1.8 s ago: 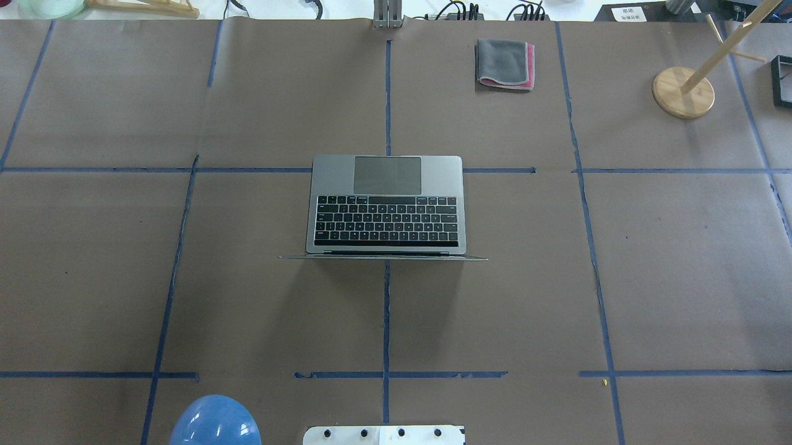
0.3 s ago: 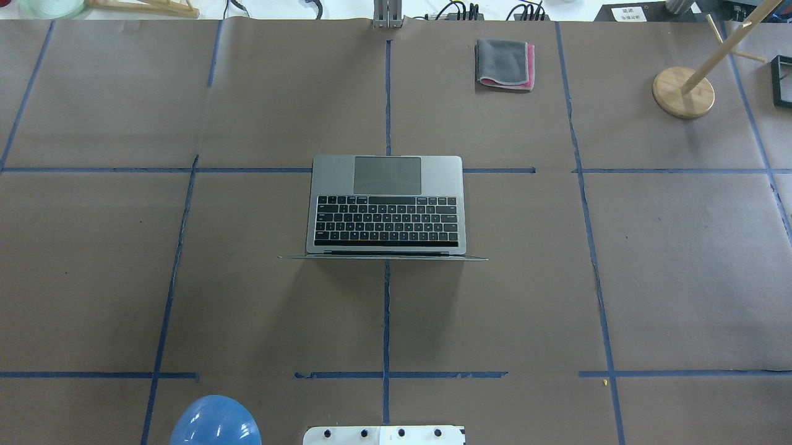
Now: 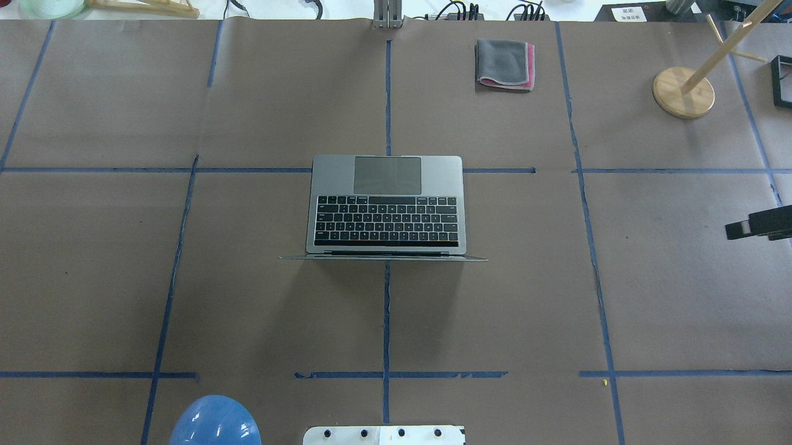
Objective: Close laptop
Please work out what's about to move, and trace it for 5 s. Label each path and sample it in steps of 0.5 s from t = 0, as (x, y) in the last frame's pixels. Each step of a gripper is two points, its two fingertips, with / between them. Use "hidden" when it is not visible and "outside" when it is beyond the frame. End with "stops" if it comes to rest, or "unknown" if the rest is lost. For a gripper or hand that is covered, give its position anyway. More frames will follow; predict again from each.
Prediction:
robot's left gripper: outside (37, 218)/(75, 226) (122, 252)/(156, 258) (208, 274)/(237, 277) (269, 309)/(281, 311) (299, 299)/(299, 299) (307, 288)/(307, 288) (302, 275)/(302, 275) (300, 256)/(300, 256) (299, 241)/(299, 241) (298, 227)/(299, 227)
robot's right gripper: (727, 233)/(765, 233) (619, 274)/(656, 277) (538, 319)/(576, 321) (470, 325)/(501, 328) (460, 320)/(473, 322) (461, 305)/(461, 305) (460, 287)/(460, 287) (465, 271)/(465, 271) (462, 255)/(462, 255) (467, 237)/(467, 237) (464, 217)/(464, 217)

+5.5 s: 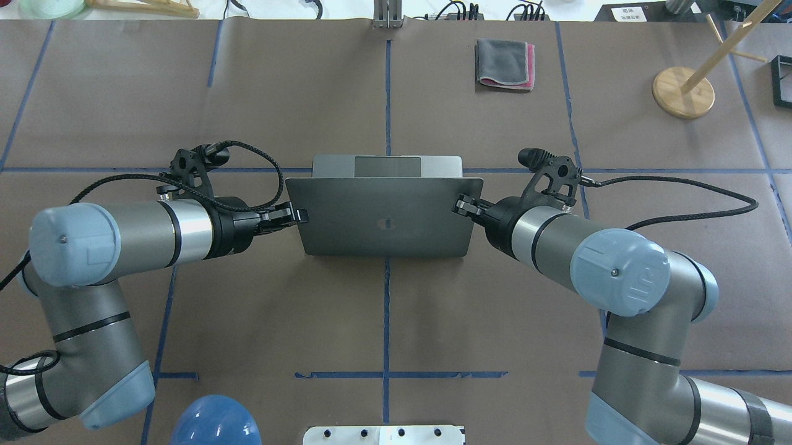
robot's left gripper: (306, 215)/(306, 215) (310, 199)/(310, 198) (314, 189)/(314, 189) (322, 188)/(322, 187) (324, 183)/(325, 183) (287, 185)/(315, 176) (206, 200)/(254, 196) (36, 182)/(89, 196) outside outside outside
robot's right gripper: (462, 203)/(462, 203) (460, 192)/(460, 192) (460, 185)/(460, 185) (454, 184)/(454, 184) (451, 187)/(451, 187) (450, 190)/(471, 196) (487, 190)/(536, 189) (604, 182)/(653, 171) (774, 189)/outside outside outside

